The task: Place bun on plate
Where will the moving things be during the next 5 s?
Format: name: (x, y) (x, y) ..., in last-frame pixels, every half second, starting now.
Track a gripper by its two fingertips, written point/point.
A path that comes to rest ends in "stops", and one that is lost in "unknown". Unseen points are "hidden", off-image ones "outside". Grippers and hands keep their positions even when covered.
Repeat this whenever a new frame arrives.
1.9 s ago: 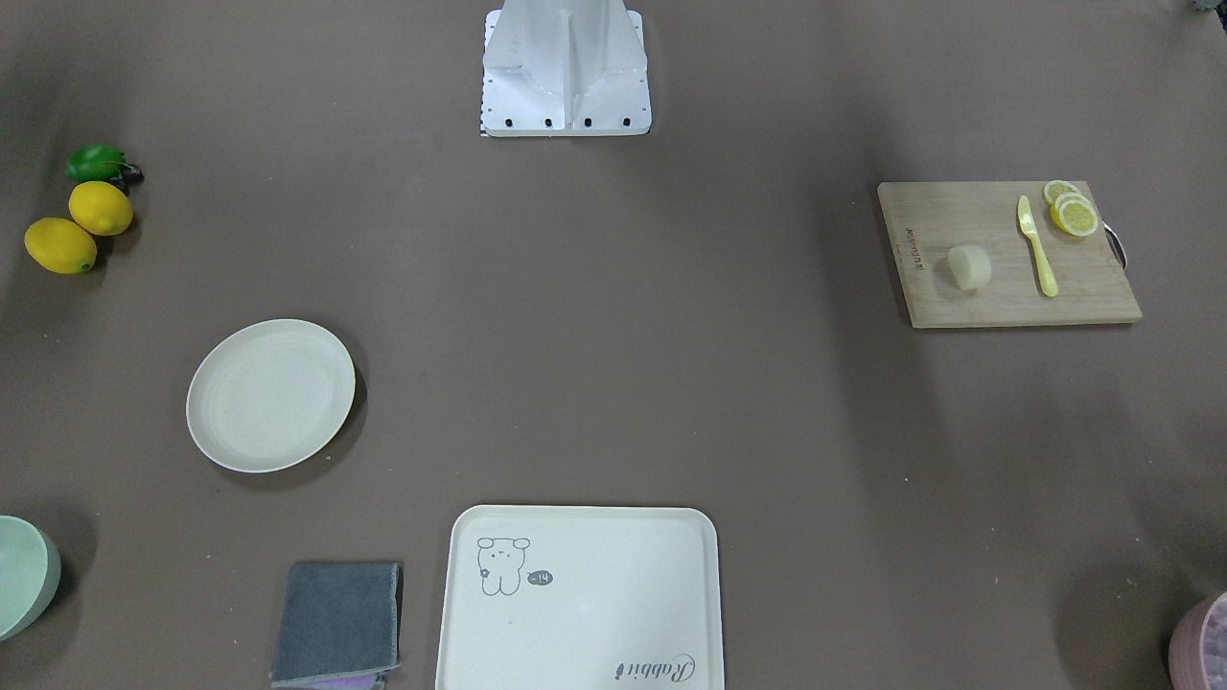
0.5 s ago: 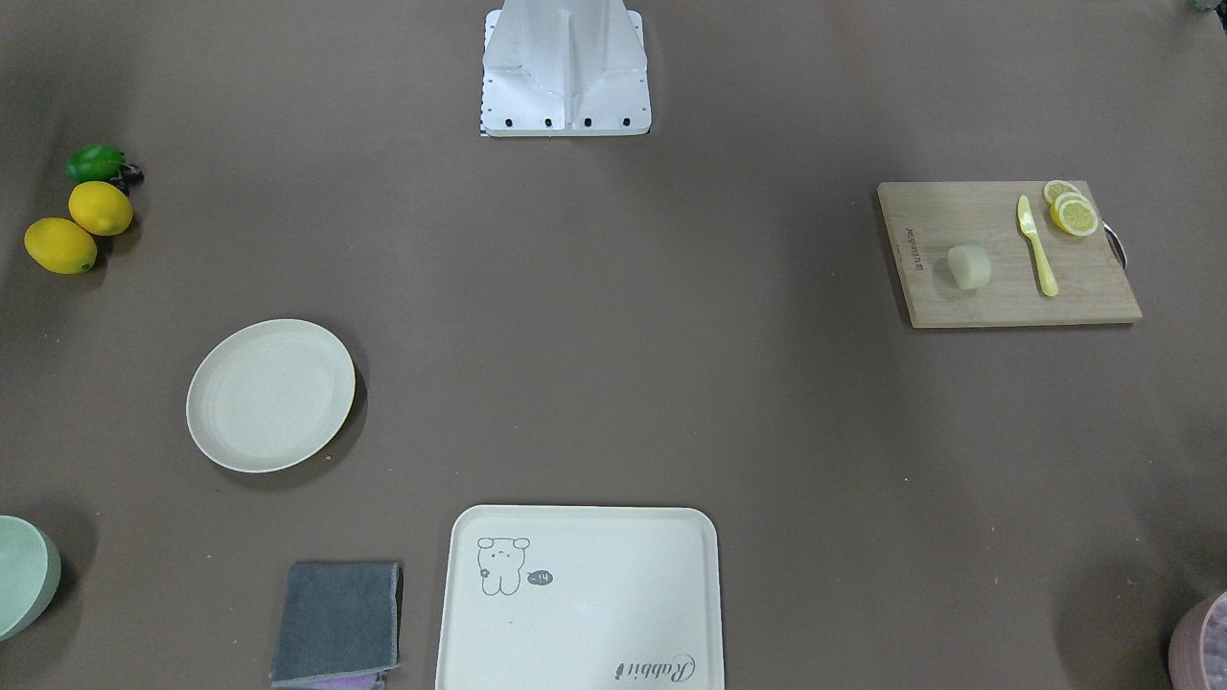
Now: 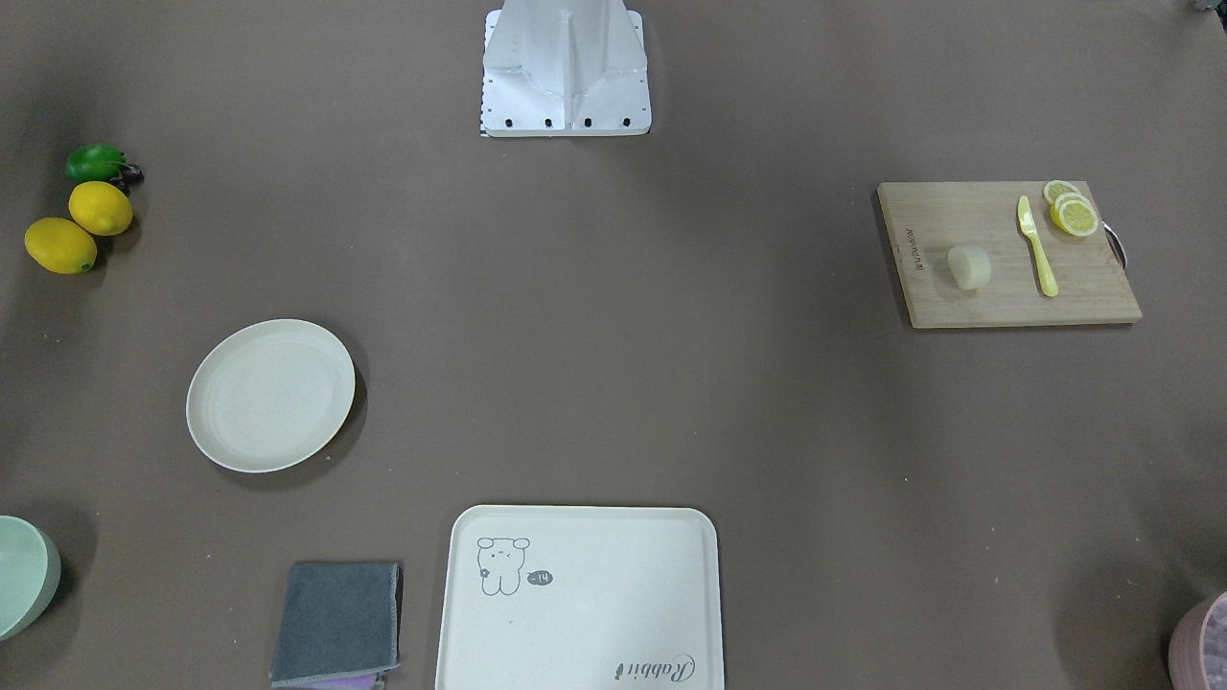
round white plate: (270, 395) (270, 395) (270, 395) (270, 395) (272, 391) (284, 373) (372, 346) (475, 317) (571, 292) (607, 296) (615, 297)
robot's right gripper: outside (37, 308)/outside (179, 355)/(114, 354) (216, 370)/(174, 369) (217, 372)/(196, 371) (222, 371)/(213, 370) (256, 343)/(252, 343) (387, 317)/(385, 316) (508, 270)/(505, 269) (548, 270)/(544, 270) (539, 270)/(496, 266)

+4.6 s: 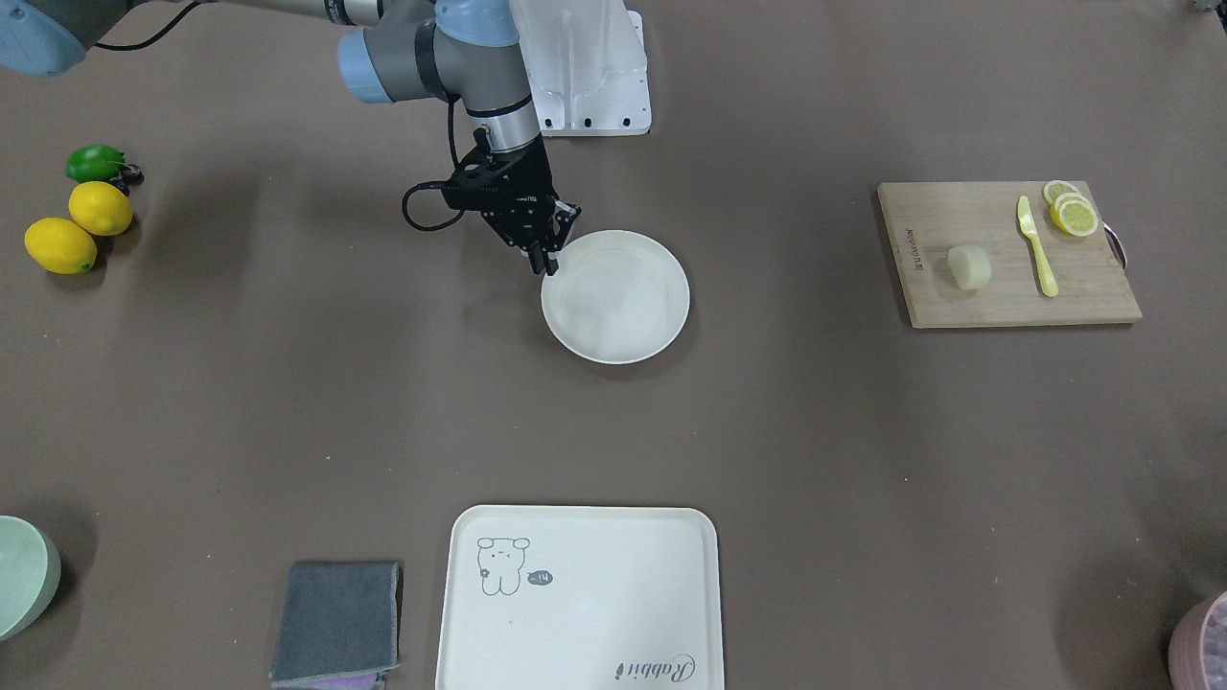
pale steamed bun: (968, 266) (968, 266) (968, 266) (968, 266) (968, 266) (960, 266) (939, 264) (918, 262) (852, 265) (713, 276) (629, 282)
robot's left gripper: outside outside/(1225, 230) (1198, 250)/(1130, 230) (1066, 256)/(1007, 246) (1001, 263)/(943, 257) (990, 266)/(932, 261) (975, 268)/(939, 265) (942, 256)/(936, 255) (847, 274)/(842, 273) (666, 281)/(661, 280) (619, 281)/(612, 280)
robot's right gripper: (549, 273)/(541, 272) (525, 266)/(466, 262) (342, 278)/(266, 281) (29, 263)/outside outside outside outside outside outside outside outside

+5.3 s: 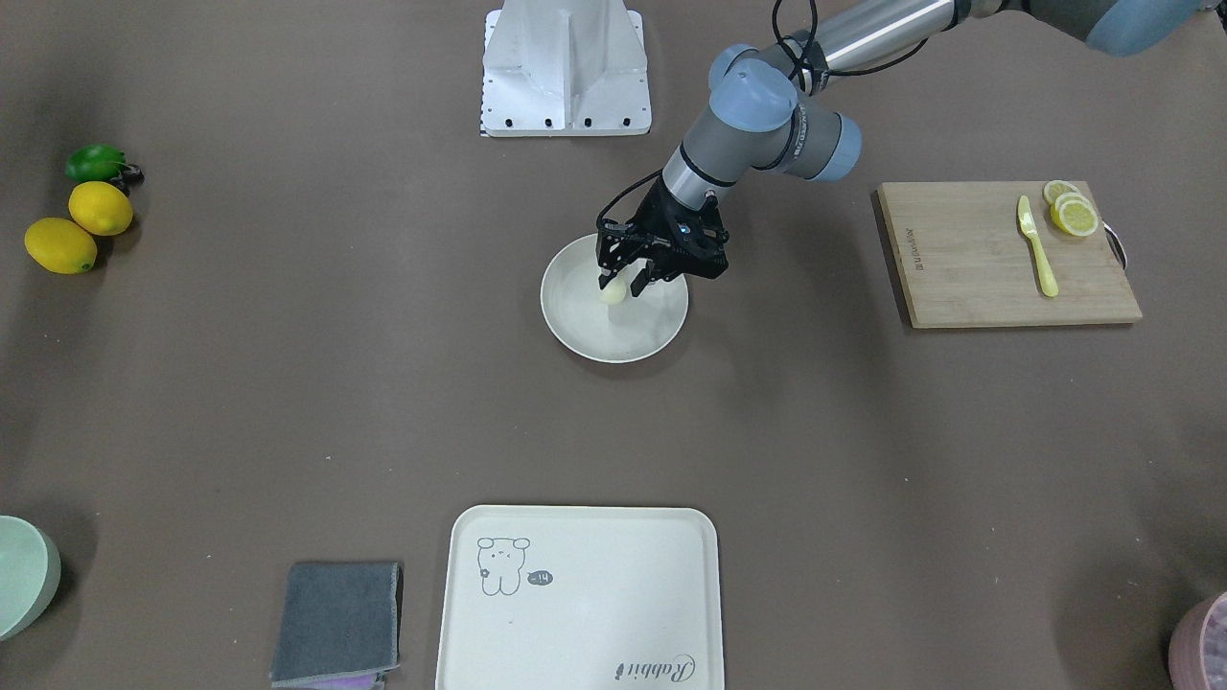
robot's left gripper: (628, 285)/(605, 279) (638, 284)/(597, 274) (655, 265)/(599, 254) (811, 255)/(737, 245) (1151, 266)/(1053, 256) outside outside outside outside outside outside

